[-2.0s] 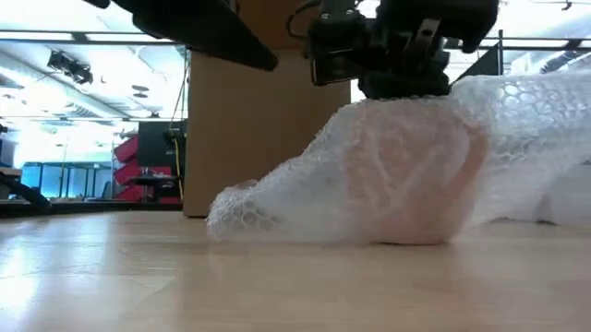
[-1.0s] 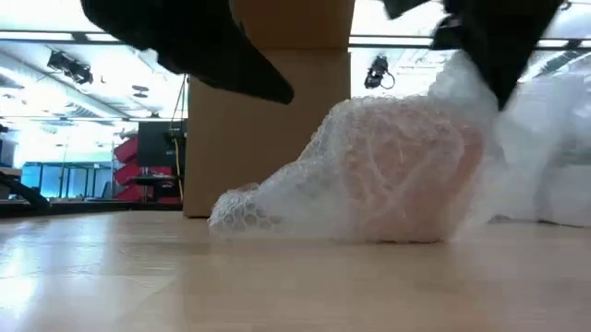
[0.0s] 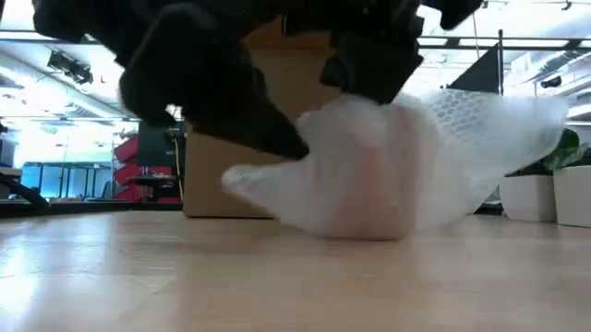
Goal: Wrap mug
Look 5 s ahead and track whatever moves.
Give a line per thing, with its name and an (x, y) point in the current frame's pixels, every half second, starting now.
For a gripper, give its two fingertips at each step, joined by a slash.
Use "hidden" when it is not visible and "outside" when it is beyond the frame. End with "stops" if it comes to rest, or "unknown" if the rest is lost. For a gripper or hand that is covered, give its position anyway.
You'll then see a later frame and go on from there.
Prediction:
pink mug: (368, 172) (368, 172) (368, 172) (368, 172) (383, 171) (401, 170) (413, 170) (413, 170) (414, 168) (415, 165) (417, 162)
bubble wrap sheet: (392, 161) (389, 161) (380, 167) (371, 170) (371, 169) (373, 167) (374, 166) (380, 162) (389, 154) (389, 148) (388, 141)
left gripper: (303, 155)/(307, 149) (321, 144)/(325, 139) (320, 149)/(324, 143) (246, 88)/(252, 84) (195, 69)/(210, 65) (154, 63)/(180, 61) (152, 132)/(176, 122) (230, 186)/(238, 168) (301, 89)/(305, 81) (316, 51)/(321, 45) (331, 14)/(336, 9)
right gripper: (369, 120)/(379, 120) (366, 106)/(376, 106) (367, 125)/(376, 125) (362, 148)/(372, 148) (367, 132)/(378, 132) (375, 107)/(386, 107) (387, 105)/(399, 105) (393, 126)/(407, 126) (389, 125)/(402, 125) (391, 116)/(404, 116) (392, 106)/(406, 106)

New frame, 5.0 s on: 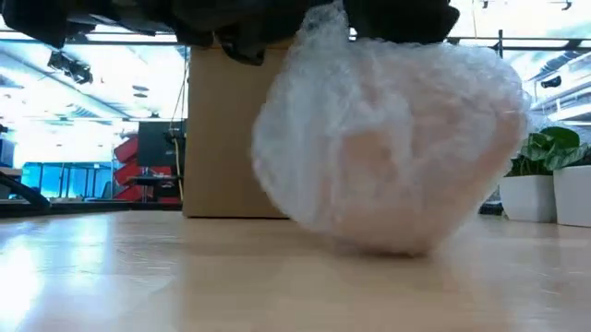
pink mug: (417, 162) (404, 164) (404, 164) (404, 164) (403, 164) (402, 164) (460, 168) (520, 169) (542, 134) (536, 55) hidden
bubble wrap sheet: (388, 141) (372, 151) (372, 149) (371, 150) (370, 150) (368, 150) (353, 149) (334, 155) (363, 152) (463, 116) (489, 101)
left gripper: (331, 14)/(336, 9) (347, 51)/(349, 43) (333, 50)/(336, 41) (335, 51)/(338, 42) (338, 54)/(341, 46) (341, 57)/(345, 49) outside outside outside (294, 136)/(297, 132) (321, 163)/(325, 157)
right gripper: (392, 106)/(406, 106) (392, 98)/(404, 98) (394, 73)/(404, 73) (384, 72)/(397, 72) (373, 92)/(393, 92) (362, 111)/(389, 111) outside outside outside outside outside

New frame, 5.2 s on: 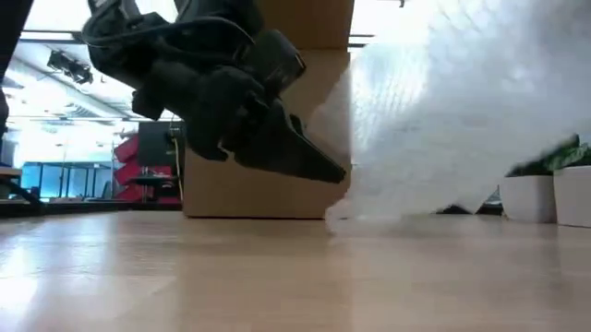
pink mug: hidden (549, 37) (565, 120) hidden hidden (549, 46) (562, 20) hidden hidden hidden (554, 28)
bubble wrap sheet: (480, 101) (503, 134) (503, 134) (508, 115) (508, 128) (508, 140) (515, 150) (511, 146) (500, 149) (487, 159) (506, 161)
cardboard box: (268, 115) (268, 115) (288, 115) stops
left gripper: (340, 180)/(344, 173) (398, 106)/(402, 100) (398, 208)/(401, 204) (382, 200)/(387, 196) (369, 174)/(373, 169) (355, 147)/(360, 143) (442, 107)/(445, 101) (440, 105)/(443, 99) (431, 99)/(436, 91) (437, 83)/(443, 71) (429, 163)/(432, 155)

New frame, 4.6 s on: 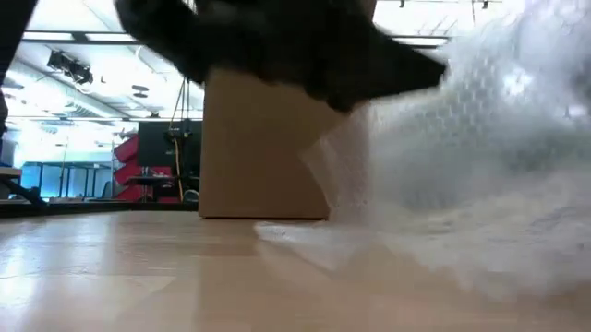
pink mug: hidden (554, 28) (562, 18) (572, 5) (575, 48) (586, 115) hidden hidden hidden hidden hidden
bubble wrap sheet: (485, 161) (512, 161) (512, 169) (505, 178) (508, 173) (513, 161) (513, 180) (508, 180) (514, 186) stops
left gripper: (439, 80)/(444, 67) (426, 183)/(430, 177) (440, 182)/(443, 177) (460, 155)/(462, 149) (460, 186)/(463, 180) (443, 223)/(446, 219) (406, 201)/(408, 196) (381, 87)/(384, 75) (519, 132)/(523, 121) (557, 173)/(560, 165) (481, 156)/(484, 150)

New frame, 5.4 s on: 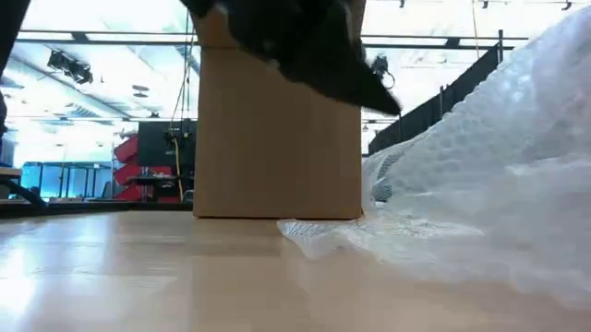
pink mug: hidden hidden (586, 148) (588, 162) (589, 172) (589, 175) (589, 175) (589, 175) hidden hidden hidden
bubble wrap sheet: (508, 184) (522, 194) (526, 189) (526, 189) (526, 189) (526, 187) (527, 185) (529, 188) (529, 189) (532, 189) (534, 191)
left gripper: (396, 113)/(400, 109) (508, 200)/(510, 191) (489, 234)/(501, 207) (481, 237)/(495, 205) (476, 238)/(491, 203) (477, 238)/(491, 206) (483, 238)/(495, 212) (489, 238)/(499, 215) (492, 238)/(502, 217) (504, 237)/(511, 220) (517, 239)/(524, 224)

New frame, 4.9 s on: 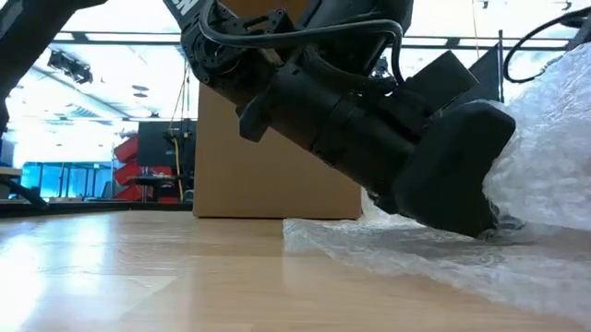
pink mug: hidden hidden hidden (586, 166) (568, 171) (571, 173) (563, 181) (551, 188) (542, 189) (551, 189) (559, 189)
bubble wrap sheet: (534, 191) (534, 191) (534, 191) (508, 194) (503, 184) (492, 186) (485, 185) (474, 190) (475, 191) (481, 188) (485, 186)
left gripper: (516, 240)/(524, 223) (520, 238)/(525, 226) (517, 239)/(523, 227) (480, 244)/(494, 226) (392, 240)/(448, 189) (386, 166)/(413, 118) outside (586, 127)/(589, 120) (586, 127)/(589, 120) (586, 130)/(589, 120) (584, 132)/(589, 120)

